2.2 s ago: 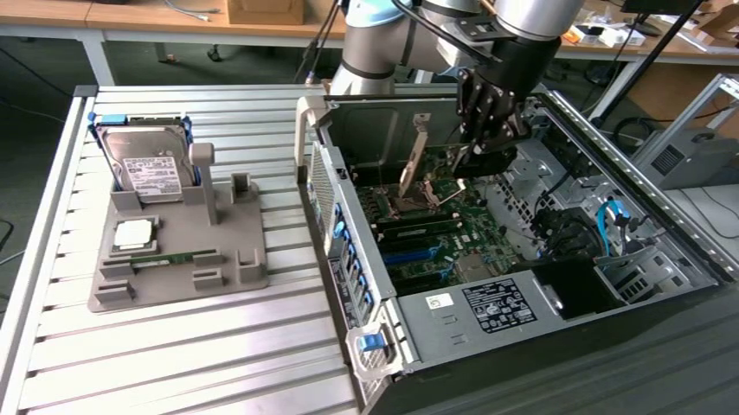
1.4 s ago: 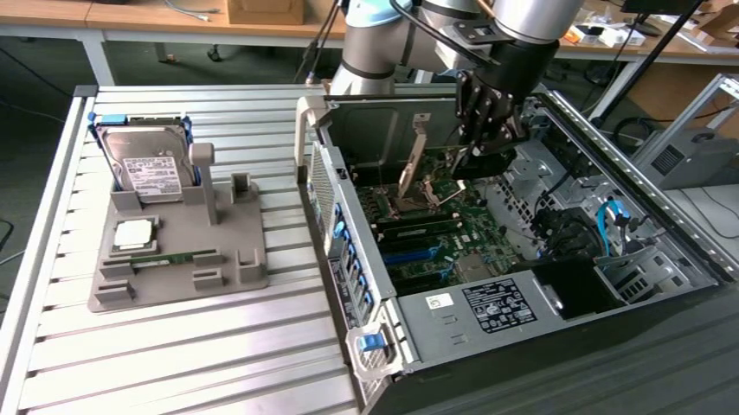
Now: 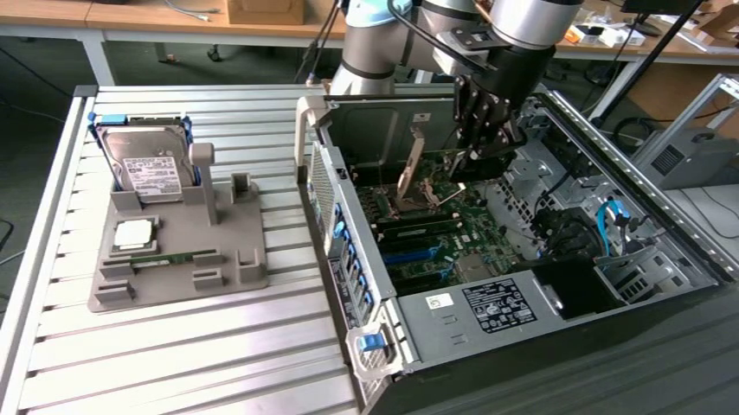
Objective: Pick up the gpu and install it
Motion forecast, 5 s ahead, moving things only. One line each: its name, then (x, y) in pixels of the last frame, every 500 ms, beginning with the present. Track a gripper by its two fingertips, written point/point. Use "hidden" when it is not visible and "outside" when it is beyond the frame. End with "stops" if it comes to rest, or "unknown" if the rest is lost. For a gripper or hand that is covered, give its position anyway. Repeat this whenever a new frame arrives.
graphics card with metal bracket: (457, 165) (456, 166) (455, 169) (454, 172) (452, 174) (451, 177) (450, 179) (449, 181) stops
gripper: (461, 157)/(466, 165) (460, 158)/(466, 167) (459, 160)/(465, 168) (459, 162)/(464, 171) (458, 165)/(463, 174) (457, 167)/(462, 176) (456, 169)/(461, 178) (455, 171)/(461, 180) stops

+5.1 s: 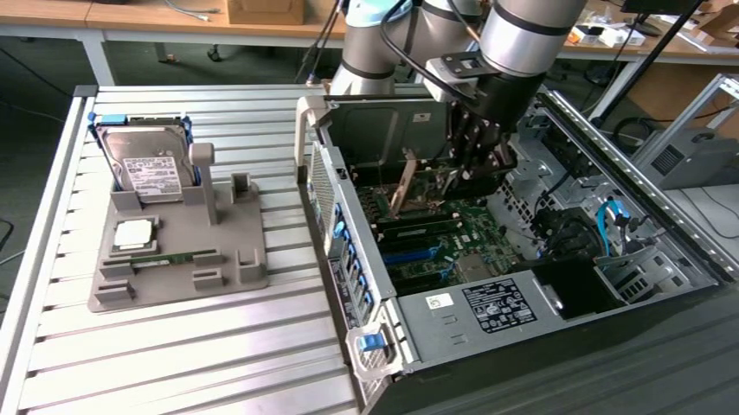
graphics card with metal bracket: (447, 184) (447, 186) (447, 187) (446, 189) (443, 194) (440, 199) (437, 203) (436, 206) stops
gripper: (453, 175)/(459, 184) (453, 176)/(459, 185) (453, 177)/(458, 186) (452, 178)/(458, 188) (450, 181)/(456, 190) (445, 186)/(450, 195) (443, 192)/(449, 201) (443, 195)/(448, 204) stops

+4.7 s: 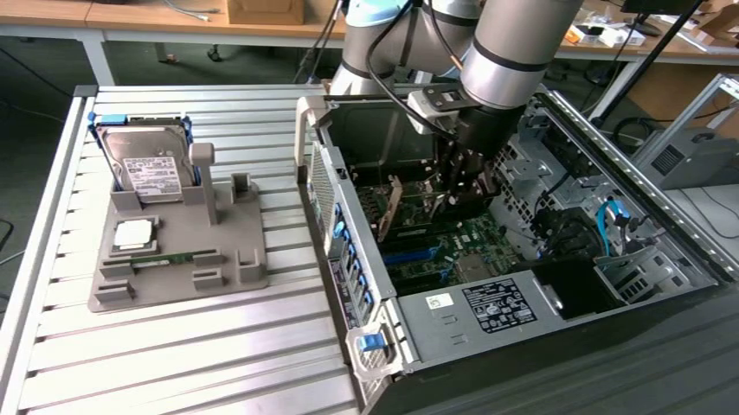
graphics card with metal bracket: (434, 210) (433, 211) (432, 212) (431, 213) (429, 214) (427, 216) (426, 217) (424, 219) (422, 221) stops
gripper: (441, 199)/(446, 208) (440, 200)/(445, 210) (439, 202)/(445, 211) (439, 203)/(444, 212) (437, 204)/(442, 213) (434, 205)/(439, 214) (433, 206)/(438, 216) (431, 208)/(436, 218) (430, 210)/(435, 219) stops

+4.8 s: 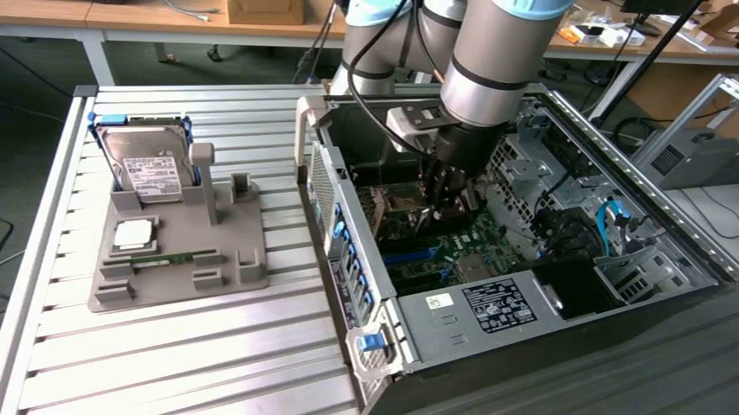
graphics card with metal bracket: (419, 224) (419, 227) (419, 229) (418, 232) (416, 235) (415, 237) (412, 238) (410, 239) (407, 239) stops
gripper: (426, 213)/(431, 223) (428, 217)/(433, 227) (428, 219)/(433, 229) (423, 220)/(428, 230) (424, 226)/(429, 236) (423, 228)/(428, 238) (420, 229)/(425, 239) (418, 229)/(423, 239) (414, 229)/(419, 239) (410, 229)/(415, 239) (407, 230)/(412, 240)

